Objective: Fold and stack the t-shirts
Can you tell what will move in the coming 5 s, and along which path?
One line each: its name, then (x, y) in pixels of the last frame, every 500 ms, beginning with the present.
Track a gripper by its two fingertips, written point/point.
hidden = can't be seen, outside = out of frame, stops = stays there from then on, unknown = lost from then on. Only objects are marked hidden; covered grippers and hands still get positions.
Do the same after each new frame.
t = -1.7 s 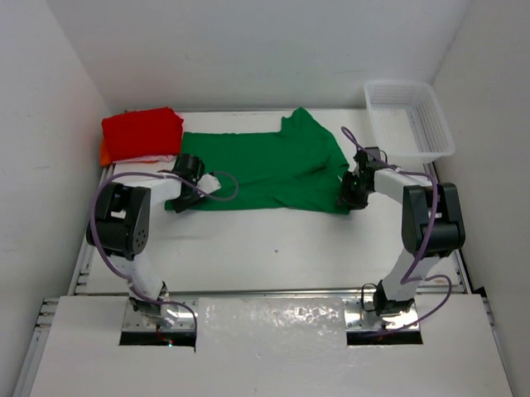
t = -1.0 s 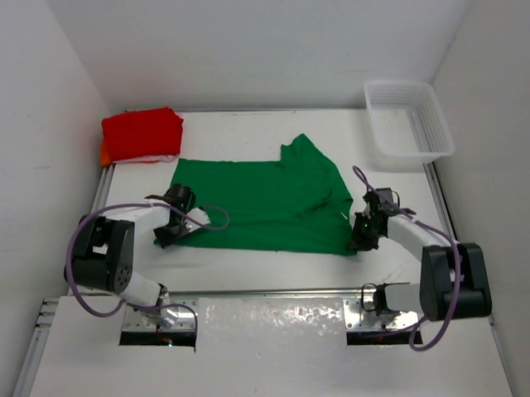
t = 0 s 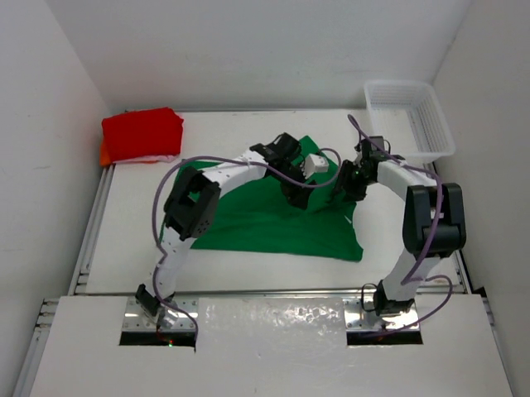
robot's left gripper: (302, 195)/(306, 207) (311, 193)/(316, 204) (313, 210)/(313, 211) (298, 232)/(297, 236) (313, 196)/(316, 206) (310, 197)/(314, 204) (309, 205)/(311, 207) (307, 201)/(308, 202) (304, 197)/(305, 198) (293, 195)/(293, 196) (284, 198)/(285, 199)
robot's right gripper: (332, 195)/(342, 199) (328, 195)/(338, 200) (336, 201)/(336, 201) (340, 205)/(340, 205) (340, 205)/(340, 206) (339, 206)/(339, 206) (339, 206)/(339, 206) (340, 204)/(340, 204) (340, 200)/(340, 200) (329, 185)/(330, 186) (330, 180)/(340, 182)

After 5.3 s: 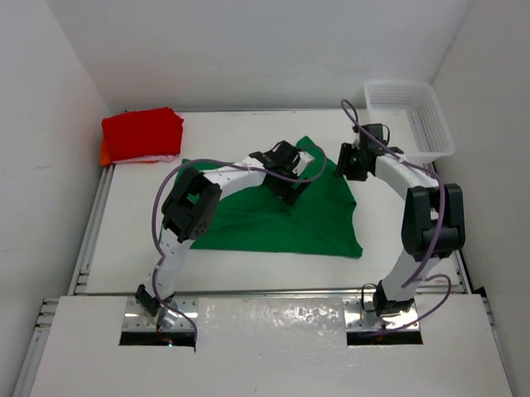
green t-shirt: (266, 207) (266, 207) (266, 207) (264, 207) (264, 226) (264, 226) (264, 226) (264, 226) (263, 230) (261, 234) (260, 237)
robot's left gripper: (275, 187)/(293, 202) (224, 148)/(248, 165) (148, 229)/(175, 236) (165, 233)/(166, 234) (155, 261)/(167, 266) (128, 170)/(145, 174) (164, 185)/(178, 186) (175, 184)/(189, 184) (187, 185)/(189, 186) (177, 188)/(178, 189) (174, 203)/(175, 204)
robot's right gripper: (335, 175)/(347, 178) (347, 228)/(367, 233) (345, 248)/(361, 255) (351, 250)/(351, 250) (351, 263)/(365, 270) (349, 164)/(359, 165) (310, 160)/(321, 159) (301, 154)/(313, 153) (304, 156)/(305, 156) (327, 194)/(328, 194) (338, 213)/(339, 213)

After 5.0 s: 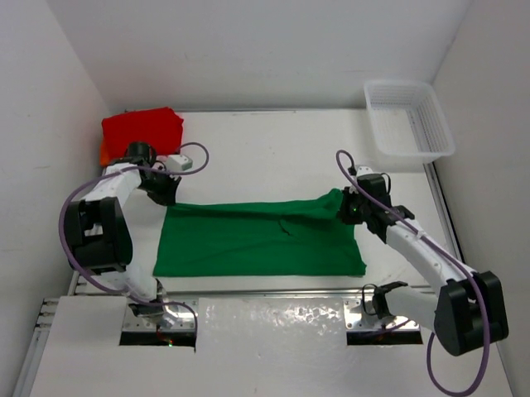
robot's left gripper: (174, 203)/(175, 204) (173, 220)/(177, 224) (165, 204)/(170, 211) (259, 189)/(262, 200) (307, 218)/(311, 227) (311, 223)/(314, 232) (309, 225)/(310, 229) (311, 222)/(311, 223) (299, 244)/(299, 248) (291, 252)/(288, 258) (276, 235)/(274, 242)
robot's right gripper: (338, 213)/(339, 213) (339, 235)/(339, 235) (338, 241)/(339, 241) (335, 246)/(335, 246) (334, 245)/(335, 245) (335, 246)/(336, 246) (336, 246)/(336, 247) (338, 248)/(338, 248) (326, 252)/(335, 251) (325, 237)/(326, 236) (322, 239)/(325, 239)

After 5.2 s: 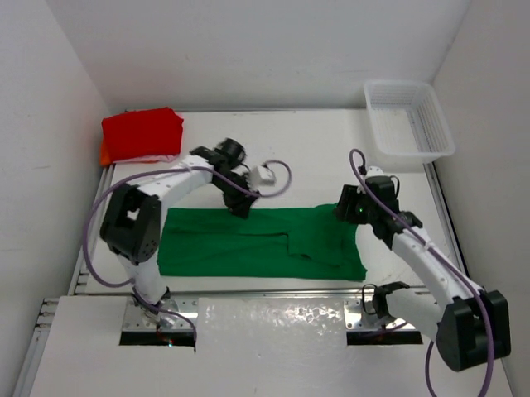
green t-shirt: (262, 242) (256, 232) (250, 222) (247, 215) (247, 215) (247, 215) (244, 205) (251, 196) stops
robot's left gripper: (245, 209)/(247, 218) (163, 213)/(177, 219) (162, 220)/(175, 227) (146, 228)/(160, 235) (145, 203)/(164, 212) (147, 207)/(162, 214) (146, 209)/(162, 218) (185, 215)/(196, 225) (181, 212)/(195, 222) (166, 195)/(184, 204) (164, 195)/(183, 204)
robot's right gripper: (334, 211)/(349, 212) (344, 225)/(356, 226) (335, 195)/(340, 195) (311, 141)/(324, 142) (335, 141)/(344, 142) (333, 205)/(344, 208) (322, 167)/(326, 168) (308, 119)/(317, 123) (286, 189)/(297, 189) (251, 261)/(264, 259) (239, 269)/(248, 274)

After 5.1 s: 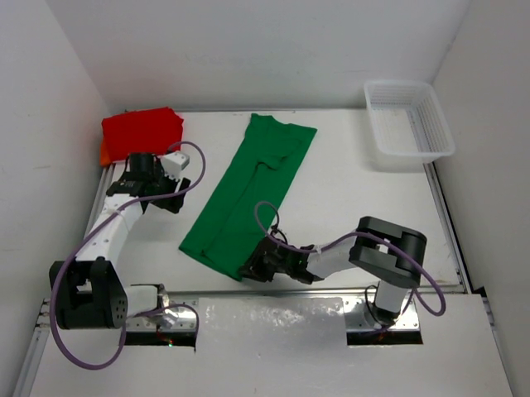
green t-shirt: (251, 196) (258, 194) (263, 196) (268, 198) (270, 199) (271, 190) (272, 176) (273, 171) stops
robot's left gripper: (164, 195)/(183, 204) (163, 191)/(182, 200) (206, 184)/(222, 203) (227, 248)/(214, 270) (237, 263)/(224, 276) (237, 262)/(236, 264) (240, 202)/(240, 204) (249, 172)/(249, 173) (245, 171)/(247, 177) (226, 134)/(231, 141) (246, 172)/(249, 179)
robot's right gripper: (239, 271)/(243, 273) (272, 266)/(273, 266) (297, 271)/(302, 273) (297, 270)/(309, 273) (294, 268)/(301, 270) (293, 259)/(293, 259) (300, 200)/(300, 200) (304, 178)/(304, 178) (302, 172)/(306, 174) (319, 162)/(323, 162) (282, 181)/(282, 182)

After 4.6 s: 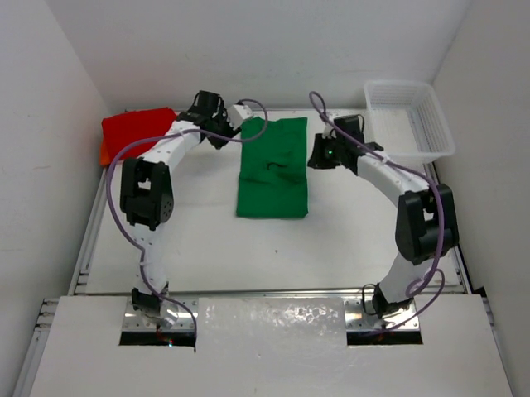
green t-shirt: (273, 169) (273, 169) (273, 168) (273, 167) (273, 167) (274, 167) (272, 180) (266, 208) (264, 211) (265, 204) (266, 200)
robot's left gripper: (225, 137)/(229, 144) (248, 172)/(251, 179) (239, 167)/(247, 175) (234, 157)/(240, 168) (239, 199)/(237, 216) (240, 203)/(239, 211) (237, 213)/(237, 214) (227, 262)/(226, 264) (227, 217)/(227, 219) (236, 186)/(237, 187) (236, 171)/(238, 173)
robot's right gripper: (309, 164)/(312, 164) (283, 180)/(283, 180) (301, 167)/(301, 167) (313, 164)/(327, 167) (298, 212)/(313, 216) (293, 213)/(297, 214) (297, 219)/(297, 219) (301, 266)/(301, 266) (295, 227)/(295, 227) (299, 197)/(300, 197) (297, 181)/(301, 183)

